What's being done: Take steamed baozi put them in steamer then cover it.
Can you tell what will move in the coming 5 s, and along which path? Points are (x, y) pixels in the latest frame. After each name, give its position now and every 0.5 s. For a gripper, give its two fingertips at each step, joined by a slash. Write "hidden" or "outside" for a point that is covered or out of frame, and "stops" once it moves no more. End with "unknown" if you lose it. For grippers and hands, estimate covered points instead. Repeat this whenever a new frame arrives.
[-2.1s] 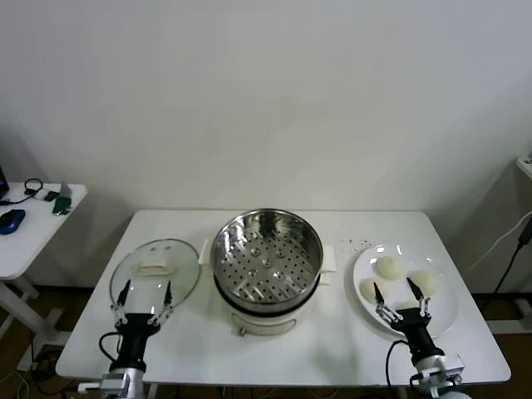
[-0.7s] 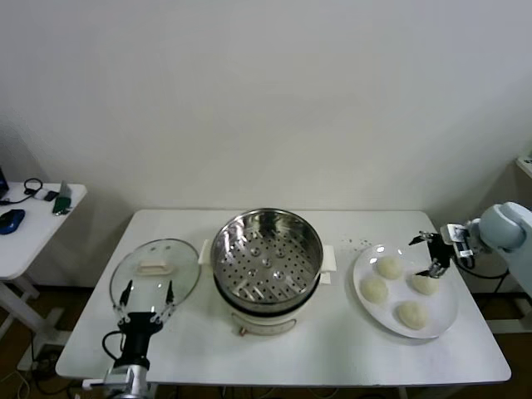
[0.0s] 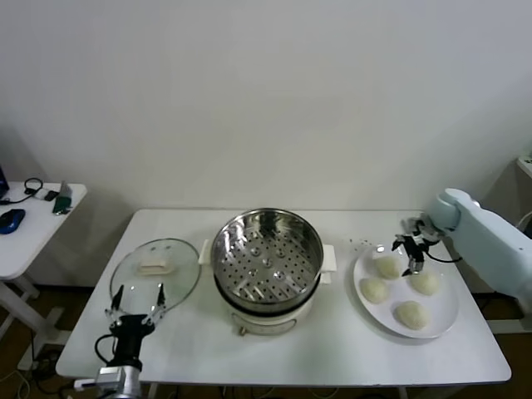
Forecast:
white baozi: (389, 267) (389, 267) (389, 267) (384, 243) (348, 208) (302, 210) (269, 231) (268, 236) (267, 240) stops
robot's left gripper: (122, 286)/(160, 284) (118, 288)/(156, 285) (117, 288)/(155, 285) (114, 289)/(152, 285) (117, 288)/(156, 286) (111, 286)/(150, 283) (107, 286)/(147, 283) (105, 284)/(145, 281) (103, 283)/(144, 280) (108, 282)/(148, 280) (108, 283)/(148, 282)
robot's right gripper: (390, 250)/(399, 276) (386, 255)/(396, 279) (386, 255)/(396, 276) (381, 232)/(394, 251) (331, 190)/(353, 204) (271, 206)/(298, 210) (258, 237)/(284, 238) (254, 242)/(284, 242) (265, 222)/(297, 228) (332, 211)/(356, 236) (378, 249)/(392, 278)

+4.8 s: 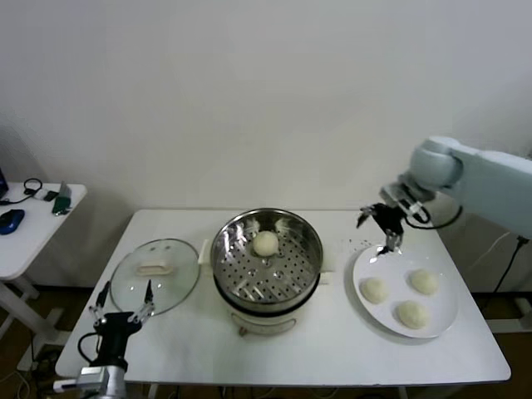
white baozi: (374, 290) (374, 290) (374, 290) (374, 290) (375, 285) (360, 240) (310, 213) (262, 238) (247, 264) (243, 269) (243, 269)
robot's left gripper: (108, 282)/(148, 280) (106, 285)/(147, 283) (107, 286)/(147, 284) (107, 286)/(147, 284) (107, 285)/(147, 283) (115, 281)/(155, 280) (121, 282)/(161, 282) (120, 283)/(160, 284) (120, 283)/(160, 284) (120, 282)/(160, 283) (119, 279)/(159, 280)
robot's right gripper: (366, 234)/(383, 263) (386, 266)/(398, 296) (374, 274)/(384, 302) (370, 276)/(379, 302) (373, 274)/(380, 296) (355, 222)/(361, 245) (296, 200)/(302, 225) (254, 236)/(261, 260) (244, 255)/(252, 279) (241, 254)/(251, 282) (283, 234)/(298, 263)

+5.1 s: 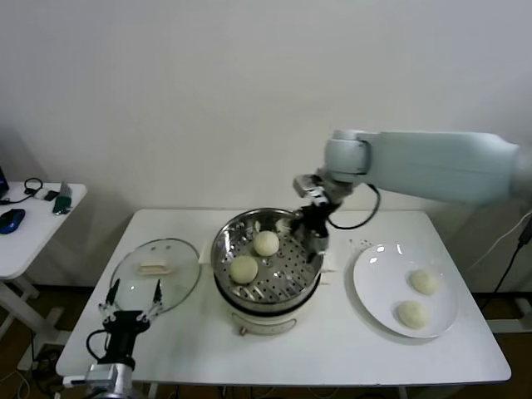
white baozi: (412, 314) (412, 314) (412, 314) (411, 311) (410, 310) (410, 311) (402, 288) (376, 253) (329, 259) (282, 265) (275, 283)
robot's right gripper: (306, 237)/(322, 266) (382, 259)/(401, 290) (410, 290)/(429, 321) (409, 300)/(426, 330) (405, 296)/(422, 325) (403, 299)/(418, 326) (399, 282)/(418, 306) (354, 230)/(383, 244) (292, 235)/(323, 235) (263, 267)/(293, 262) (263, 290)/(294, 283)

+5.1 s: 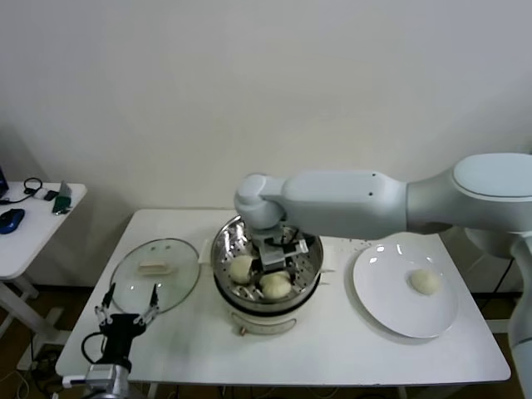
white baozi: (424, 282) (424, 282) (424, 282) (424, 282) (424, 282) (425, 282) (424, 281) (422, 280) (403, 258) (370, 223) (334, 213)
robot's left gripper: (114, 284)/(154, 284) (113, 285)/(153, 285) (116, 281)/(156, 282) (117, 284)/(157, 285) (116, 289)/(156, 289) (114, 291)/(154, 291) (114, 293)/(153, 293) (113, 292)/(153, 292) (113, 291)/(152, 291) (124, 282)/(163, 283) (135, 279)/(174, 282)
robot's right gripper: (262, 291)/(294, 284) (257, 281)/(292, 275) (286, 226)/(318, 239) (379, 218)/(397, 246) (421, 252)/(434, 280) (428, 266)/(441, 294) (419, 267)/(431, 294) (420, 268)/(430, 291) (419, 257)/(427, 279) (380, 205)/(385, 227) (329, 203)/(334, 226)

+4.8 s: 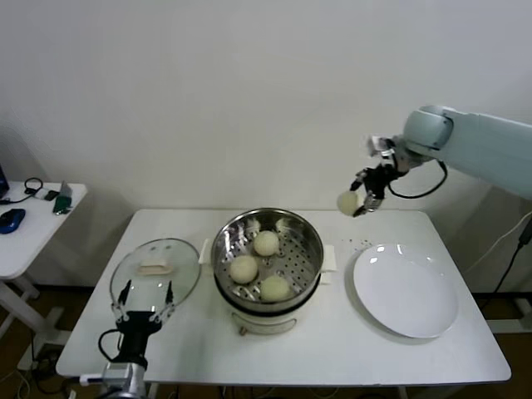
white baozi: (350, 203) (310, 228) (294, 253) (293, 258) stops
robot's left gripper: (130, 280)/(169, 282) (139, 276)/(178, 279) (135, 274)/(174, 278) (135, 274)/(173, 278) (136, 273)/(174, 277) (134, 274)/(173, 278) (131, 270)/(170, 275) (127, 269)/(164, 280) (141, 265)/(161, 285) (152, 259)/(158, 280) (153, 251)/(155, 271)
robot's right gripper: (347, 195)/(352, 218) (312, 221)/(318, 244) (296, 243)/(303, 265) (295, 247)/(303, 270) (298, 244)/(308, 272) (300, 218)/(306, 248) (317, 182)/(308, 214) (354, 170)/(331, 194) (408, 185)/(377, 197) (430, 223)/(398, 229) (438, 242)/(405, 247)

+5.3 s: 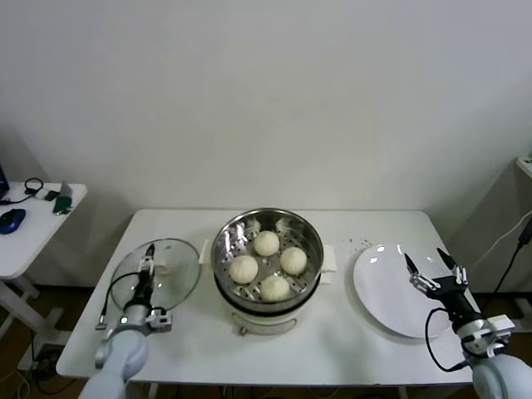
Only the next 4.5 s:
glass lid with cream handle: (155, 277) (155, 277) (153, 276) (148, 275) (134, 265) (133, 254) (158, 238) (221, 239) (263, 246) (267, 253)
robot's left gripper: (153, 246)/(154, 265) (157, 240)/(158, 259) (157, 246)/(158, 256) (152, 249)/(153, 251) (137, 238)/(138, 240) (121, 221)/(122, 223) (154, 203)/(156, 206) (220, 204)/(221, 206) (261, 210)/(262, 213) (268, 217)/(269, 220)
robot's right gripper: (440, 247)/(406, 253) (443, 254)/(410, 260) (442, 256)/(408, 262) (442, 255)/(409, 262) (446, 252)/(412, 259) (441, 248)/(408, 256) (428, 247)/(397, 255) (427, 249)/(396, 257) (434, 253)/(403, 261) (439, 253)/(407, 261)

